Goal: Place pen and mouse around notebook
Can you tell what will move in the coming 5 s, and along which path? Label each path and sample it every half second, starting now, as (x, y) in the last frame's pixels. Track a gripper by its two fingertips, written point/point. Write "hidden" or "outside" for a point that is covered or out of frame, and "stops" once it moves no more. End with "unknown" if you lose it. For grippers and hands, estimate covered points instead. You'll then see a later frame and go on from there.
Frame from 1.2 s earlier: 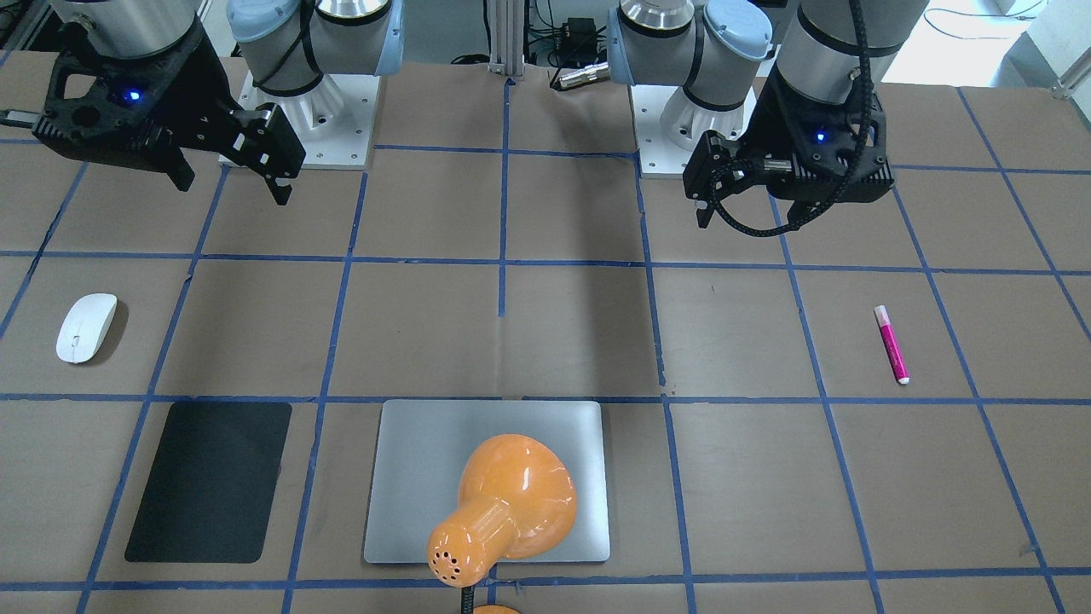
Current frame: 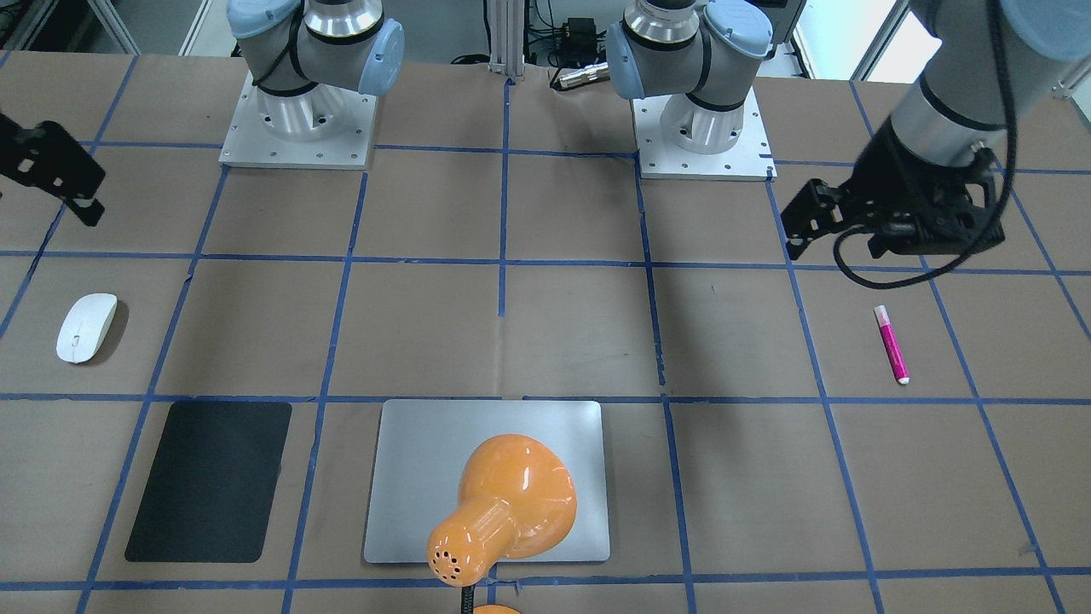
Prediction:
pink pen: (892, 345) (892, 345) (892, 345) (892, 345) (892, 345) (895, 345) (900, 346) (882, 337) (835, 316) (744, 308) (652, 309)
white computer mouse: (87, 327) (87, 327) (87, 327) (87, 327) (87, 327) (78, 327) (64, 327) (87, 368) (155, 456) (190, 472) (205, 473)
robot's left gripper: (867, 252)/(792, 254) (932, 305)/(879, 320) (940, 312)/(888, 323) (933, 332)/(884, 342) (920, 337)/(877, 345) (913, 340)/(874, 346) (899, 344)/(885, 346) (902, 343)/(893, 345) (837, 315)/(830, 321) (724, 303)/(719, 311) (597, 305)/(595, 315)
robot's right gripper: (96, 219)/(1, 205) (4, 251)/outside (35, 268)/outside (86, 304)/(28, 300) (106, 329)/(49, 330) (116, 332)/(64, 334) (107, 327)/(69, 327) (74, 375)/(27, 378) (171, 471)/(123, 472) (228, 479)/(184, 477) (228, 478)/(176, 475)

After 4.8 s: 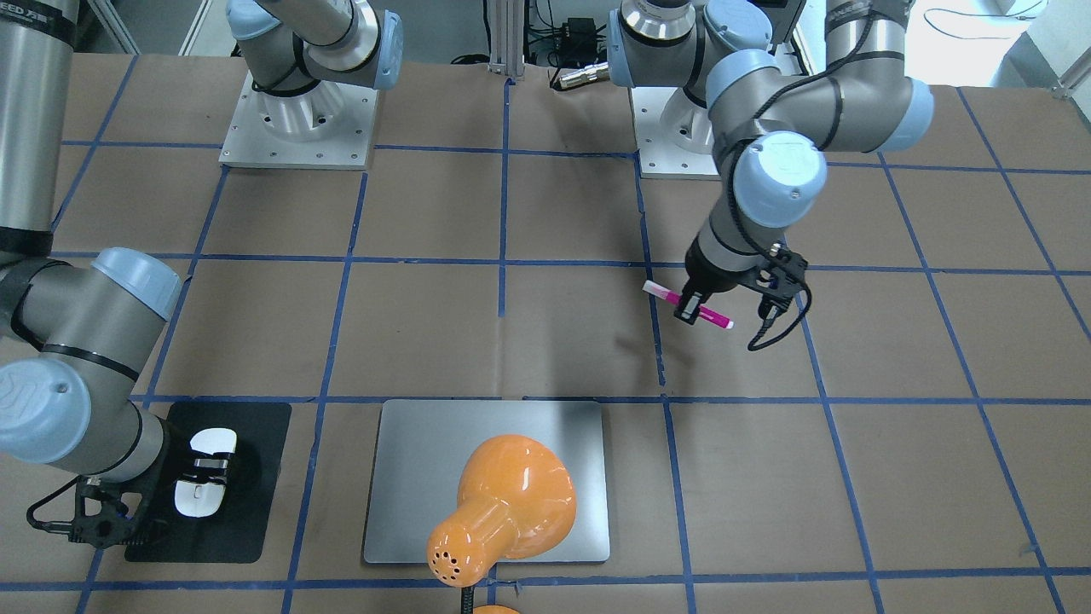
pink pen: (689, 305) (607, 314) (526, 323) (502, 329) stops
robot's left gripper: (655, 303)/(652, 312) (547, 308)/(544, 317) (512, 319)/(510, 328) (501, 329)/(500, 338) (497, 327)/(496, 339) (497, 309)/(493, 352) (564, 305)/(538, 352) (694, 269)/(646, 302) (800, 208)/(727, 217) (810, 240)/(729, 240) (812, 258)/(730, 258)
robot's right gripper: (230, 477)/(185, 475) (223, 478)/(152, 474) (203, 391)/(121, 388) (208, 266)/(118, 262) (219, 212)/(127, 209) (245, 233)/(150, 230) (272, 240)/(183, 234) stops

